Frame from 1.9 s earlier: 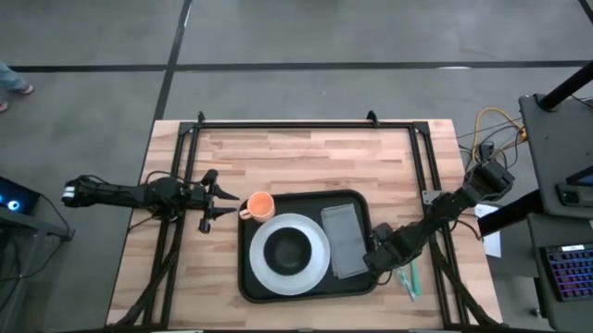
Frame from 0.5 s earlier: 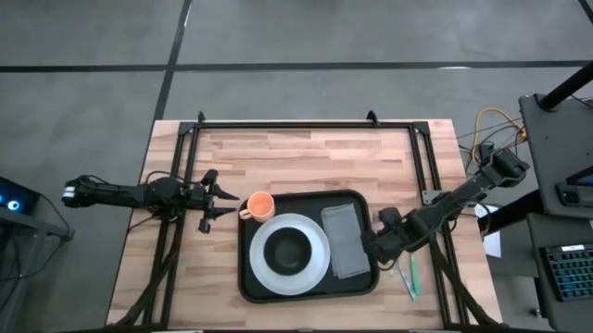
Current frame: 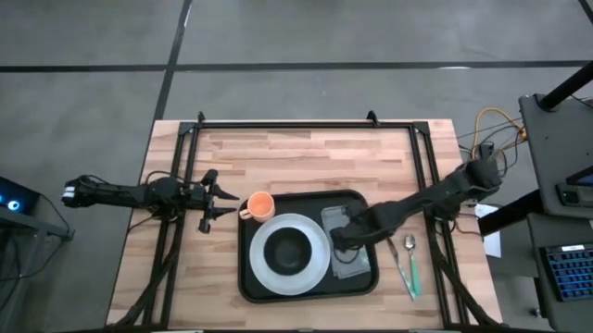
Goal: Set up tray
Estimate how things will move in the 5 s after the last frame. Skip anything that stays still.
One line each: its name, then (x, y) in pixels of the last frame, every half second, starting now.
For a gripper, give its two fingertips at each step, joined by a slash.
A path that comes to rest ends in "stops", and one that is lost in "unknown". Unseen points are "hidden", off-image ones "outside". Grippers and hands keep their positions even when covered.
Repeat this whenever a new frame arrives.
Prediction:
fork with light blue handle: (356, 235) (342, 237) (339, 239) stops
robot's right gripper: (354, 231)/(354, 231) (336, 235)/(337, 235) (334, 235)/(334, 235) (331, 237)/(335, 236) (327, 239)/(334, 237) (323, 240)/(330, 238) (314, 231)/(321, 232) (341, 229)/(347, 230) (355, 229)/(361, 230) (358, 227)/(364, 228) (372, 232)/(378, 231)

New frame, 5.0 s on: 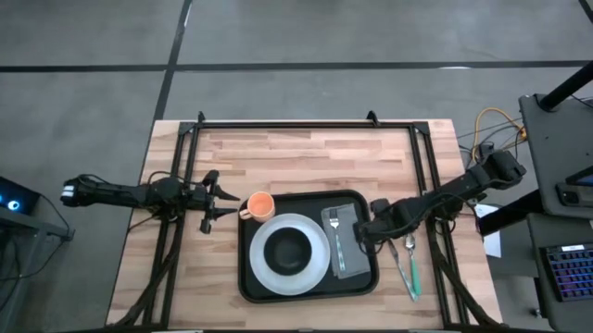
knife with light blue handle: (400, 266) (400, 266) (400, 266) (400, 266) (400, 266) (400, 265) (396, 260) (392, 255) (379, 248) (360, 240) (344, 234)
robot's right gripper: (372, 232)/(378, 231) (367, 231)/(372, 228) (372, 245)/(376, 241) (391, 268)/(395, 265) (399, 274)/(403, 270) (398, 278)/(403, 275) (400, 278)/(400, 278) (400, 269)/(401, 269) (364, 247)/(365, 247) (344, 245)/(344, 245) (343, 244)/(343, 244)

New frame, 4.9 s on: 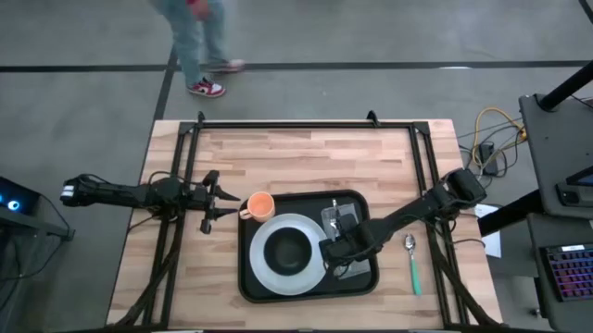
spoon with green handle: (412, 264) (412, 264) (412, 264) (412, 264) (412, 264) (412, 264) (412, 264) (412, 264) (412, 264) (401, 258) (383, 250)
robot's right gripper: (342, 244)/(343, 244) (351, 244)/(351, 244) (347, 244)/(347, 244) (344, 247)/(348, 246) (341, 248)/(349, 245) (359, 258)/(367, 256) (389, 267)/(396, 265) (404, 267)/(410, 266) (411, 263)/(416, 262) (411, 264)/(412, 264) (399, 256)/(400, 256)

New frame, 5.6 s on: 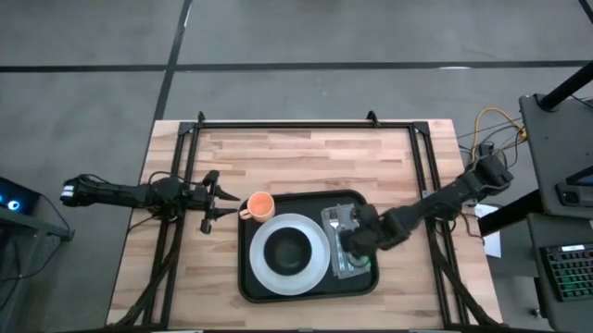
robot's right gripper: (359, 236)/(360, 236) (351, 237)/(352, 237) (353, 239)/(355, 239) (348, 238)/(356, 236) (327, 237)/(334, 233) (309, 219)/(313, 211) (308, 204)/(312, 196) (323, 197)/(326, 189) (348, 192)/(350, 184) (363, 188)/(365, 180) (375, 185)/(376, 178)

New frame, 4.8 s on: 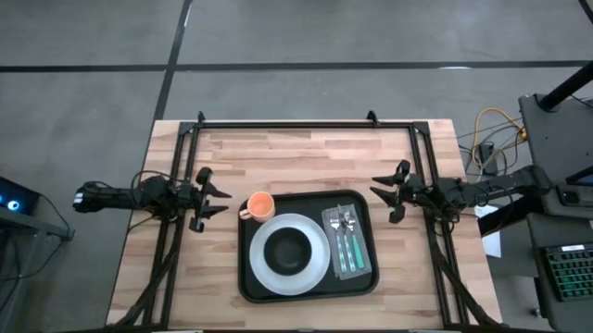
robot's left gripper: (231, 197)/(229, 206) (231, 197)/(229, 206) (231, 197)/(229, 206) (235, 200)/(233, 209) (239, 204)/(237, 212) (241, 206)/(240, 214) stops
robot's right gripper: (370, 187)/(371, 180) (384, 195)/(383, 187) (379, 204)/(378, 196) (378, 221)/(376, 212) stops

